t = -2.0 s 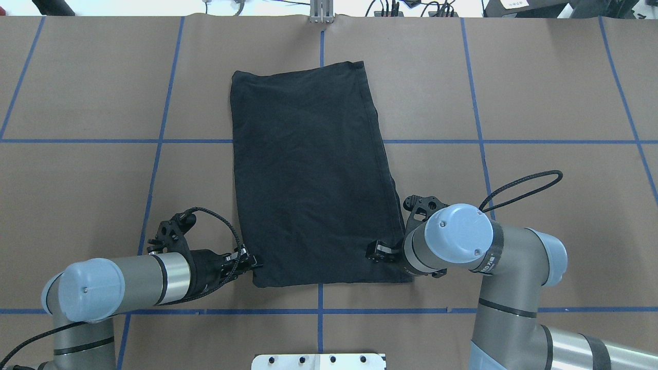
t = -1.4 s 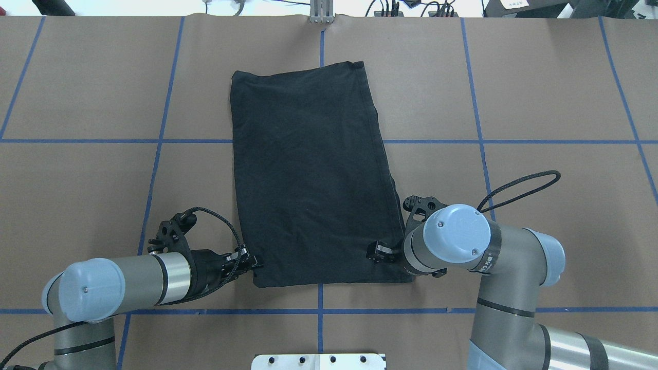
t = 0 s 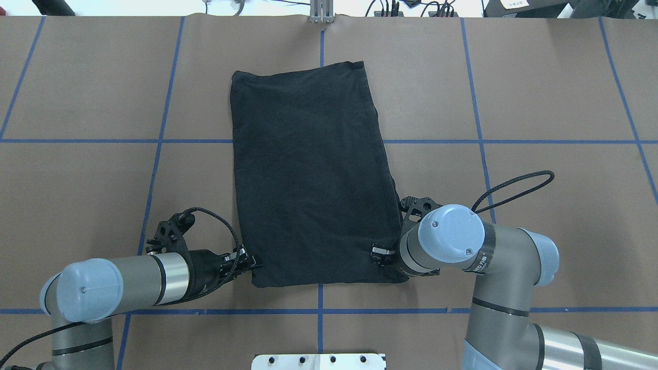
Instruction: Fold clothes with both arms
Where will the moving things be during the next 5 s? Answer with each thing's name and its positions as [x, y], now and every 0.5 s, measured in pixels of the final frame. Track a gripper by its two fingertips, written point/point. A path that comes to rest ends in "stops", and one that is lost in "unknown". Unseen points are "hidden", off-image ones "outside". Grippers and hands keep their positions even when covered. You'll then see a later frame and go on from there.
black garment: [311, 178] [311, 178] [310, 179] [309, 200] [309, 223] [308, 214] [308, 174] [299, 155] [292, 140] [288, 127] [283, 114]
robot's left gripper: [260, 262]/[261, 261] [260, 261]/[261, 261] [259, 261]/[260, 260] [246, 271]/[247, 270] [256, 315]/[258, 314] [258, 287]/[259, 286] [249, 191]/[250, 190] [251, 106]/[252, 105] [236, 89]/[237, 88] [235, 70]/[236, 69] [229, 55]/[231, 53]
robot's right gripper: [381, 264]/[403, 270] [388, 266]/[389, 266] [387, 266]/[387, 266] [392, 291]/[393, 291] [390, 319]/[391, 320] [392, 275]/[393, 275] [392, 186]/[393, 187] [377, 123]/[377, 123] [365, 99]/[366, 99] [362, 89]/[363, 89] [360, 84]/[361, 84]

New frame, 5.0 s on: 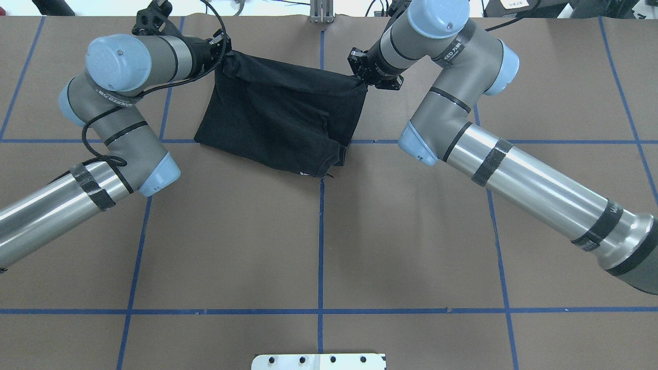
robot's left gripper: [229, 55]/[231, 53] [223, 58]/[239, 41] [219, 59]/[243, 33] [220, 58]/[245, 32] [218, 59]/[243, 33] [216, 56]/[241, 31] [214, 55]/[239, 30] [196, 54]/[223, 31] [181, 55]/[208, 34] [173, 57]/[200, 37] [153, 64]/[182, 48]
robot's right gripper: [360, 83]/[361, 84] [350, 75]/[366, 85] [331, 80]/[363, 97] [324, 107]/[358, 108] [316, 109]/[349, 107] [306, 112]/[337, 111] [312, 116]/[325, 115] [320, 111]/[321, 111] [336, 91]/[337, 91] [337, 87]/[347, 87] [360, 82]/[391, 83]

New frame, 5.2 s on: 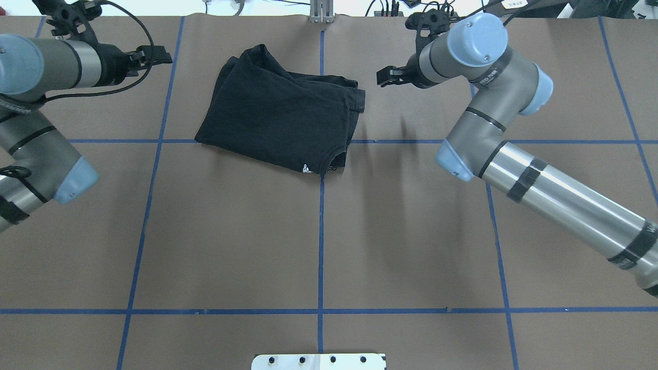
robot's left gripper: [138, 70]/[169, 58] [57, 65]/[94, 66] outside/[40, 60] outside/[14, 79] outside outside outside outside outside stops
robot's right gripper: [382, 83]/[415, 83] [450, 74]/[485, 75] [528, 85]/[565, 87] [588, 89]/[627, 93] outside outside outside outside outside outside outside

